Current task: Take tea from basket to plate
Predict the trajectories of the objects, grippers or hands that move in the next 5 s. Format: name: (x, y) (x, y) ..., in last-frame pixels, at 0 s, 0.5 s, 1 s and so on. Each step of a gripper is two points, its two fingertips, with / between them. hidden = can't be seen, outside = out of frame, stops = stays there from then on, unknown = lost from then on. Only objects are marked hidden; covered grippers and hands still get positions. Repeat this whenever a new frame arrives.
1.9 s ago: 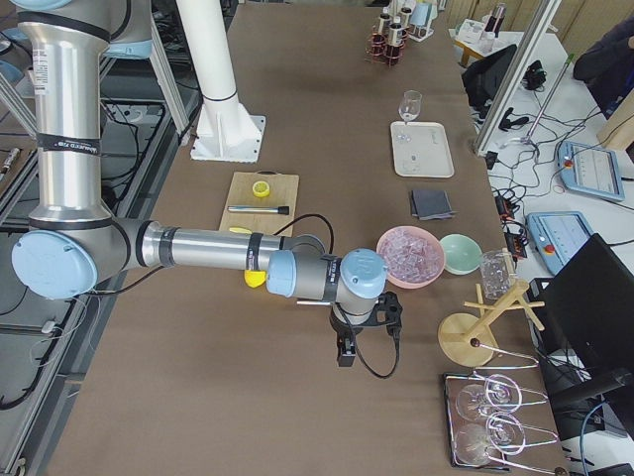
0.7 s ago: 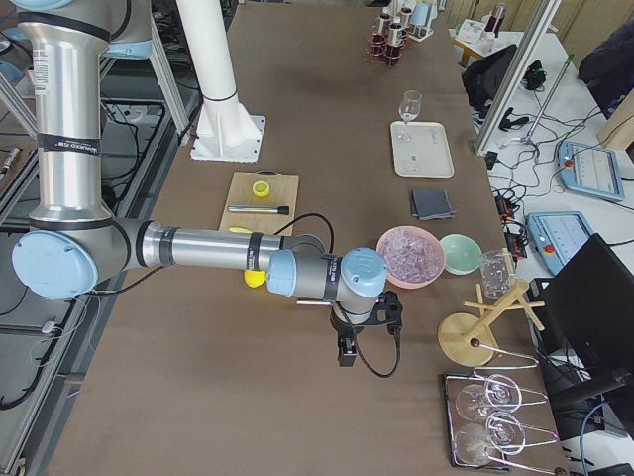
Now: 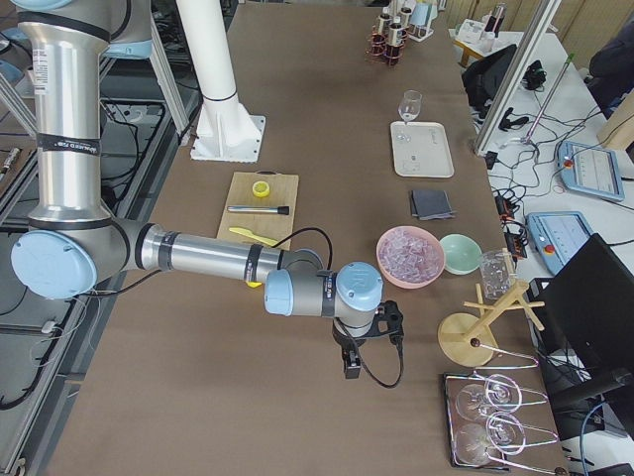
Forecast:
tea bottle with white cap: (394, 43) (394, 43) (394, 43) (394, 43) (394, 43) (394, 43) (394, 43) (394, 42) (389, 37) (385, 32) (380, 43)
copper wire basket: (386, 42) (386, 42) (386, 42) (386, 42) (386, 42) (386, 42) (386, 42) (386, 41) (379, 35) (373, 28) (366, 39)
tea bottle with white cap: (379, 35) (379, 35) (379, 35) (379, 35) (379, 35) (379, 35) (379, 35) (379, 34) (372, 28) (365, 21) (358, 32)
tea bottle with white cap: (401, 29) (401, 29) (401, 29) (401, 29) (401, 29) (401, 29) (401, 29) (401, 28) (394, 22) (387, 15) (379, 24)

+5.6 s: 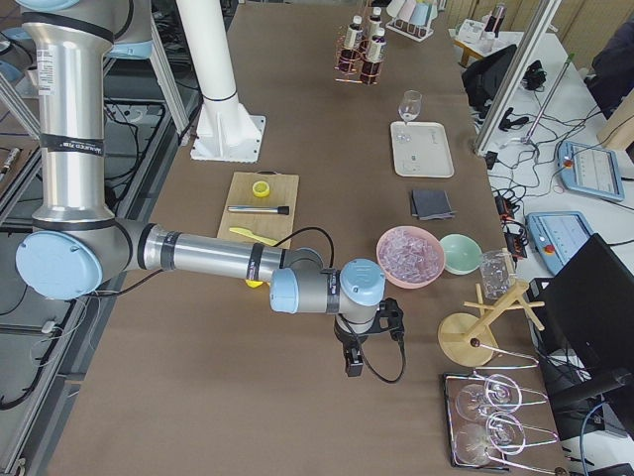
tea bottle with white cap: (373, 57) (363, 70) (357, 86) (352, 102) (346, 116) (342, 121) (337, 127) (334, 131) stops
copper wire basket: (359, 53) (347, 67) (342, 81) (337, 96) (333, 109) (328, 114) (323, 119) (321, 123) stops
tea bottle with white cap: (350, 46) (339, 59) (333, 74) (327, 89) (322, 101) (318, 106) (314, 110) (312, 114) (314, 115) stops
tea bottle with white cap: (371, 35) (358, 48) (354, 62) (350, 76) (347, 88) (342, 92) (338, 97) (335, 101) (337, 102) stops
robot's left gripper: outside (355, 11)/(360, 11) (343, 26)/(349, 26) (341, 39)/(347, 39) (334, 58)/(339, 58) (328, 69)/(333, 70) (328, 73)/(334, 73) stops
robot's right gripper: (343, 334)/(349, 369) (343, 334)/(349, 369) (343, 334)/(349, 369) (343, 335)/(349, 369) (343, 335)/(349, 370) (343, 336)/(349, 370) (344, 332)/(351, 367) (357, 298)/(368, 331) (376, 244)/(393, 272) (393, 201)/(416, 224) (391, 153)/(414, 171)

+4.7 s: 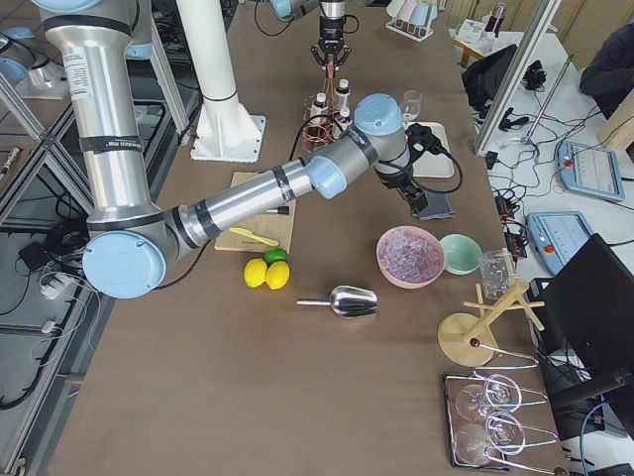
robot's right gripper: (393, 187)/(416, 208) (388, 138)/(411, 154) (373, 102)/(395, 116) (356, 94)/(377, 107) (339, 99)/(360, 111) (333, 104)/(352, 115) (335, 108)/(349, 116) stops

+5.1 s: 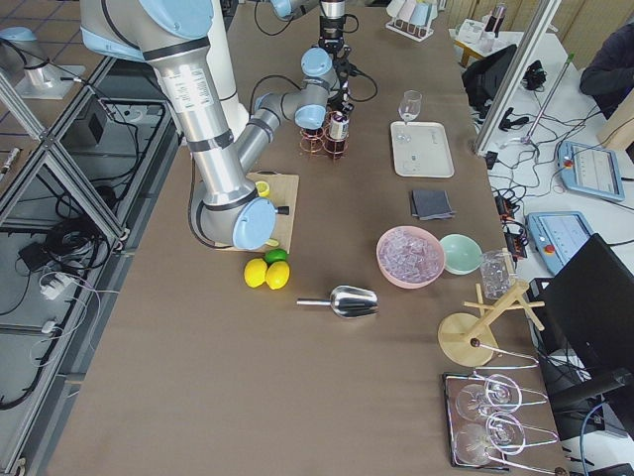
tea bottle with white cap: (338, 135) (338, 135) (337, 134) (337, 131) (336, 128) (334, 125) (332, 121) (336, 117) (341, 112) (354, 116) (379, 128)
copper wire basket: (325, 126) (325, 126) (325, 126) (325, 126) (325, 126) (325, 126) (324, 125) (326, 125) (327, 124) (333, 118) (344, 106)
tea bottle with white cap: (316, 117) (316, 117) (316, 117) (316, 117) (316, 117) (316, 117) (315, 117) (316, 116) (317, 115) (322, 109) (332, 96)
robot's right gripper: (335, 110)/(346, 116) (337, 109)/(346, 114) (338, 109)/(345, 113) (337, 109)/(344, 112) (335, 104)/(342, 108) (332, 102)/(340, 106) (329, 99)/(337, 102) (333, 97)/(341, 100) (338, 90)/(346, 94) (347, 84)/(355, 89) (379, 95)/(387, 100)

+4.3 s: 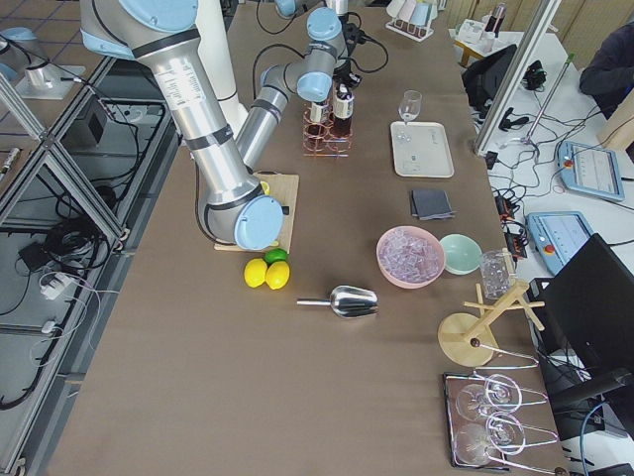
tea bottle with white cap: (343, 110) (367, 122) (392, 135) (411, 142) (419, 138) (426, 135) stops
copper wire basket: (328, 124) (339, 112) (349, 99) (358, 85) (362, 64) (366, 44) (374, 35) (382, 35) (389, 37) (394, 38) (396, 39)
tea bottle with white cap: (317, 115) (327, 102) (338, 89) (346, 74) (352, 57) (357, 39) (365, 30) (373, 30) (380, 31) (385, 32) (387, 33)
tea bottle with white cap: hidden hidden hidden (368, 66) (373, 51) (379, 35) (386, 27) (394, 26) (400, 29) (405, 30) (406, 31)
robot's left gripper: (330, 73)/(336, 74) (331, 73)/(337, 73) (342, 56)/(347, 56) (361, 23)/(367, 23) (368, 5)/(373, 5) outside outside outside outside outside outside
robot's right gripper: (341, 86)/(349, 90) (361, 87)/(369, 92) (398, 105)/(406, 111) (428, 107)/(434, 114) (444, 102)/(450, 109) (439, 104)/(445, 110) (434, 107)/(439, 112) stops

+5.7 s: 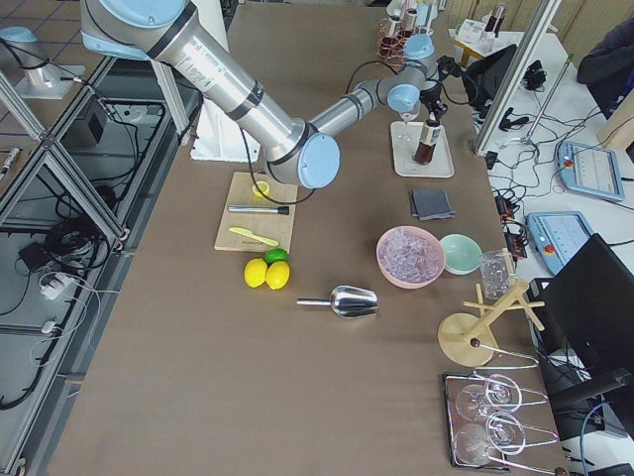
robot's right gripper: (431, 114)/(437, 119) (430, 115)/(436, 120) (423, 113)/(434, 122) (414, 100)/(431, 115) (407, 101)/(423, 119) (392, 165)/(401, 193) (365, 272)/(372, 305) (347, 320)/(351, 356) (341, 329)/(344, 365) (339, 334)/(340, 370) (341, 334)/(340, 370)

